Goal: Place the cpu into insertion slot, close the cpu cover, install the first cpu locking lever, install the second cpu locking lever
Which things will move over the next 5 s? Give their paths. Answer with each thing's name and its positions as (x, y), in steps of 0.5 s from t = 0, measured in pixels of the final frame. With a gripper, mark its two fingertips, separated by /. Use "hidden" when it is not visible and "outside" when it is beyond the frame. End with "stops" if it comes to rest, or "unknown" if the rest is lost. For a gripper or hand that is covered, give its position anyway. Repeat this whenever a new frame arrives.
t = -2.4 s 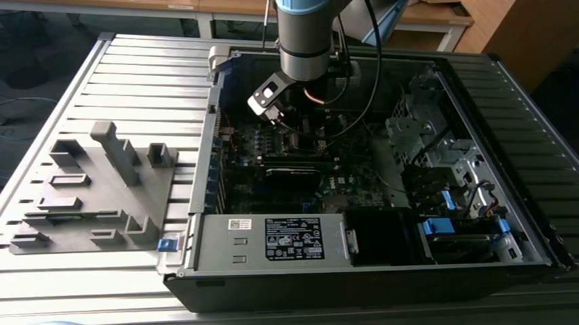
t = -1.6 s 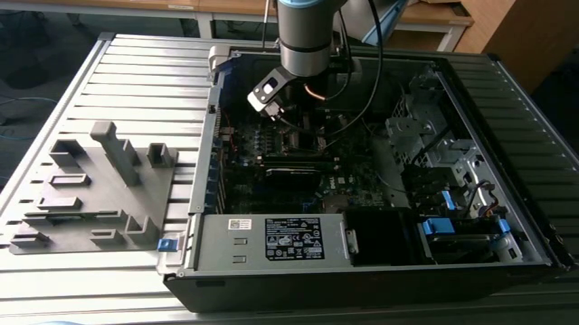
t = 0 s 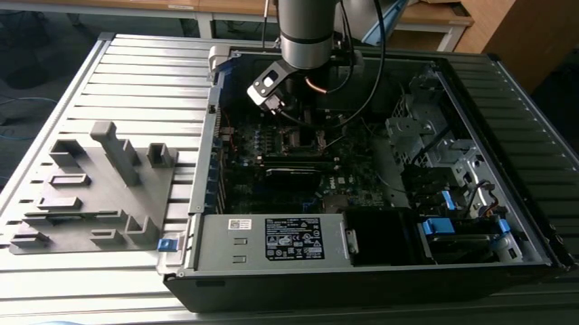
gripper: (308, 141)/(306, 122) (308, 141)/(306, 122) (308, 138)/(307, 126) (308, 135)/(307, 130) (307, 132)/(307, 132) (307, 132)/(307, 132) (305, 132)/(305, 132) stops

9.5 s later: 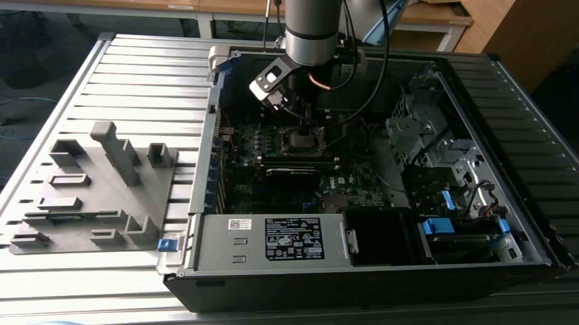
gripper: (307, 131)/(307, 131) (307, 131)/(307, 130) (307, 129)/(307, 129) (307, 128)/(307, 128) (307, 126)/(307, 126) (308, 124)/(307, 124) (308, 123)/(308, 123) stops

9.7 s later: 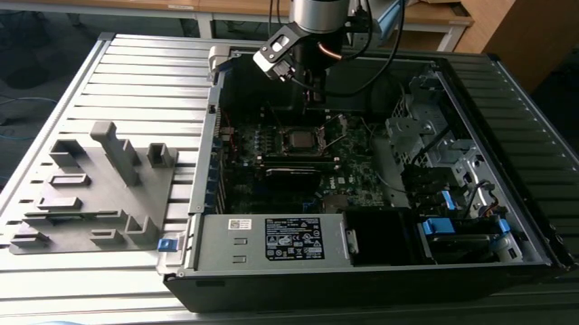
gripper: (312, 114)/(312, 114) (312, 113)/(312, 113) (312, 112)/(312, 111) (313, 111)/(313, 111) (318, 111)/(318, 111) (325, 111)/(325, 111) (334, 110)/(334, 110) (341, 110)/(341, 110) (346, 110)/(346, 110) stops

